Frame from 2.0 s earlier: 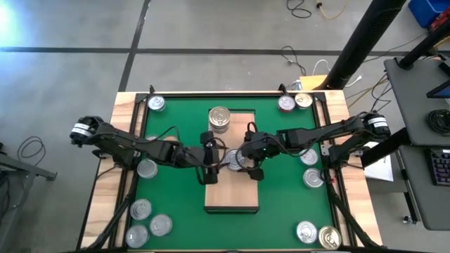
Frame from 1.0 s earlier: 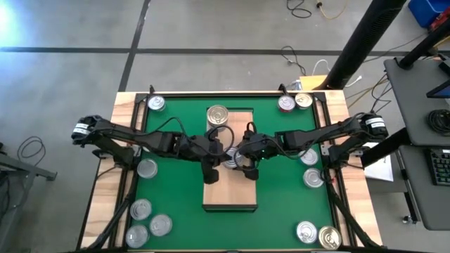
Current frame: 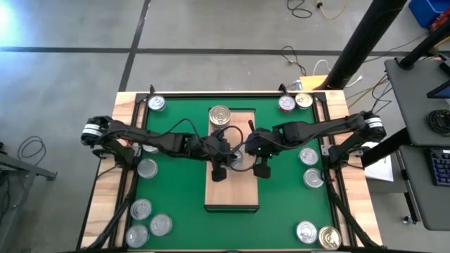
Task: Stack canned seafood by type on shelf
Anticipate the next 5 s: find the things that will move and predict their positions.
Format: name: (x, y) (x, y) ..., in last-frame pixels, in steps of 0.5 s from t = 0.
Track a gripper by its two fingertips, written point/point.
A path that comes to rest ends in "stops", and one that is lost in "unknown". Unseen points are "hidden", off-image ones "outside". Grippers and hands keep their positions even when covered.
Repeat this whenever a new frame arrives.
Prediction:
silver pull-tab can: (236, 159) (236, 159) (239, 150) (241, 141) (243, 131) (241, 123) stops
gold pull-tab can: hidden hidden hidden hidden (170, 144) (170, 144) (170, 144) (170, 144) (175, 149) (188, 161) (200, 173)
robot's left gripper: (236, 160)/(236, 160) (242, 157)/(242, 157) (215, 161)/(215, 161) (205, 163)/(205, 163) (206, 163)/(206, 163) (206, 162)/(206, 162) (194, 182)/(194, 182) (167, 156)/(167, 156) (166, 142)/(166, 142) (188, 163)/(188, 163) (187, 178)/(187, 178)
robot's right gripper: (250, 167)/(251, 150) (250, 170)/(249, 158) (232, 158)/(232, 158) (248, 146)/(248, 146) (243, 129)/(243, 129) (239, 120)/(239, 120) (239, 144)/(239, 144) (244, 181)/(244, 181) (254, 193)/(254, 193) (256, 190)/(256, 190) (281, 170)/(281, 170)

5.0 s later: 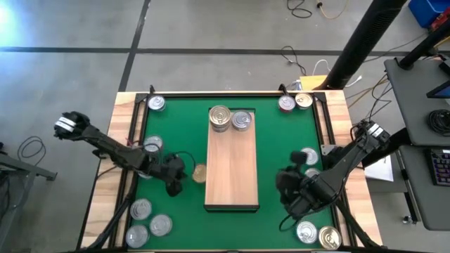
robot's left gripper: (187, 178)/(187, 178) (216, 181)/(216, 181) (203, 168)/(203, 168) (211, 159)/(211, 159) (213, 162)/(213, 162) (208, 164)/(208, 164) (226, 168)/(226, 168) (215, 164)/(215, 164) (220, 164)/(220, 164) stops
robot's right gripper: (281, 170)/(281, 170) (282, 186)/(282, 186) (277, 176)/(277, 176) (281, 193)/(281, 193) (262, 204)/(262, 204) (266, 189)/(266, 189) (272, 184)/(272, 184) (263, 177)/(263, 174) (260, 173)/(264, 157) (258, 172)/(262, 156) (257, 168)/(261, 151)

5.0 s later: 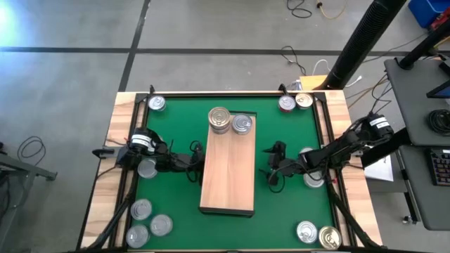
gold pull-tab can: hidden hidden hidden hidden hidden hidden (261, 152) (263, 130) (246, 120) (241, 118) (245, 119)
robot's left gripper: (219, 163)/(219, 163) (220, 164)/(220, 164) (228, 166)/(228, 166) (235, 169)/(235, 169) (235, 170)/(235, 170) (225, 169)/(225, 169) (205, 159)/(205, 159) (200, 161)/(200, 161) (201, 170)/(201, 170) (204, 185)/(204, 185) (207, 188)/(207, 188)
robot's right gripper: (257, 168)/(261, 151) (256, 169)/(260, 152) (252, 170)/(255, 153) (241, 173)/(243, 157) (238, 171)/(240, 155) (244, 174)/(246, 159) (270, 155)/(276, 141) (260, 134)/(269, 118) (238, 127)/(246, 111) (234, 125)/(243, 110) (241, 125)/(249, 110)

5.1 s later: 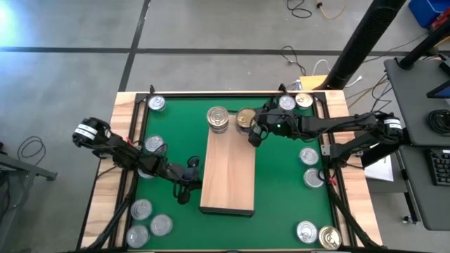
robot's left gripper: (207, 188)/(207, 188) (201, 183)/(201, 183) (196, 153)/(196, 153) (199, 129)/(199, 129) (208, 122)/(208, 122) (207, 125)/(207, 125) (223, 114)/(223, 114) (244, 111)/(244, 111) (247, 119)/(247, 119) stops
robot's right gripper: (242, 126)/(250, 111) (240, 131)/(247, 116) (240, 132)/(246, 116) (240, 131)/(247, 115) (240, 132)/(246, 115) (241, 130)/(246, 114) (241, 131)/(246, 114) (241, 131)/(246, 114) (241, 131)/(246, 114) (242, 133)/(246, 116) (244, 135)/(247, 119)

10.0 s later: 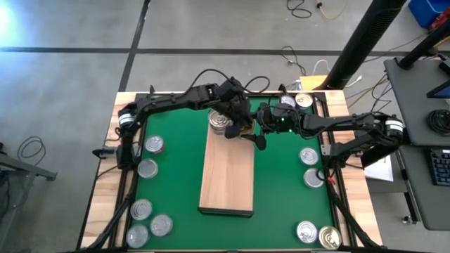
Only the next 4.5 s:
silver pull-tab can: hidden hidden hidden (247, 127) (246, 127) (244, 127) (239, 122) (235, 117) stops
gold pull-tab can: (245, 125) (243, 124) (242, 123) (245, 123) (246, 123) (244, 123) (239, 117) (235, 112) stops
wooden shelf with black frame: (228, 162) (228, 162) (229, 162) (230, 163) (231, 163) (231, 163) (229, 157) (226, 151) stops
stack of pale gold cans: (219, 121) (219, 121) (220, 121) (222, 121) hidden (222, 120) (218, 116) (215, 111) stops
robot's left gripper: (250, 128)/(250, 130) (248, 126)/(248, 126) (245, 124)/(245, 124) (250, 125)/(250, 125) (251, 122)/(251, 122) (227, 153)/(227, 153) (208, 172)/(208, 172) (203, 177)/(203, 177) (171, 162)/(171, 162) (154, 153)/(154, 153)
robot's right gripper: (241, 140)/(243, 124) (244, 142)/(245, 126) (248, 145)/(249, 129) (254, 142)/(255, 125) (261, 142)/(262, 125) (258, 145)/(260, 128) (248, 133)/(252, 116) (246, 126)/(249, 110) (256, 128)/(261, 113) (266, 128)/(269, 119)

